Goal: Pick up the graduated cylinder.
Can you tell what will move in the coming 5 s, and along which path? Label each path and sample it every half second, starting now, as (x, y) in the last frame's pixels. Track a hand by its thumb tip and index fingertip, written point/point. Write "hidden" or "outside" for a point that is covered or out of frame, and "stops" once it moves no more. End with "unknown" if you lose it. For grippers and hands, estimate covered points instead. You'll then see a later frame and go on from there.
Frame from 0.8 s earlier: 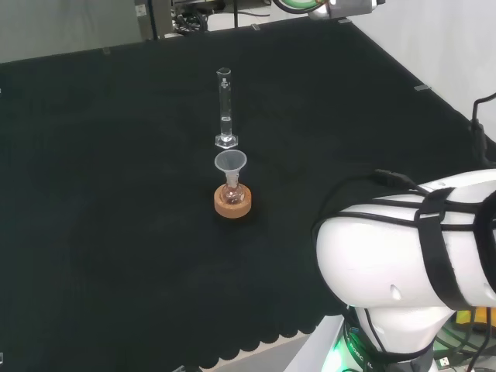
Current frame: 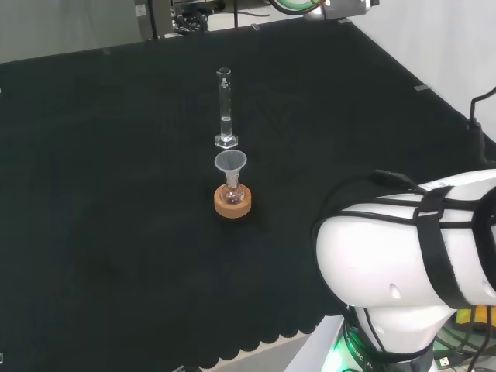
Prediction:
five-fingered robot hand: outside outside outside (255, 30)/(264, 2) (249, 46)/(257, 14) (244, 76)/(251, 47) (244, 85)/(246, 57) (242, 100)/(243, 71) (235, 103)/(232, 74) (228, 105)/(222, 77) (222, 108)/(216, 79)

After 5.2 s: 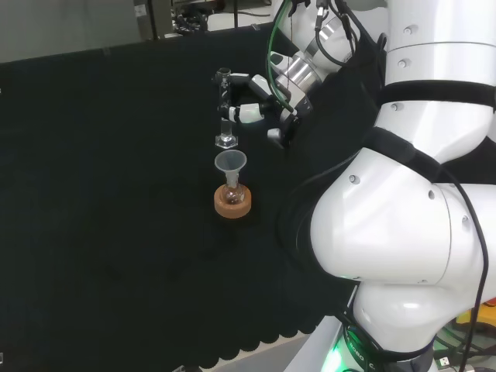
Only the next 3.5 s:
glass graduated cylinder: (226, 109) (226, 109) (226, 109) (226, 109) (227, 109) (229, 107) (231, 100) (242, 95)
five-fingered robot hand: (221, 110)/(215, 80) (219, 112)/(213, 81) (218, 113)/(212, 86) (217, 112)/(212, 90) (217, 110)/(214, 95) (217, 107)/(216, 96) (218, 101)/(218, 89) (228, 96)/(229, 83)

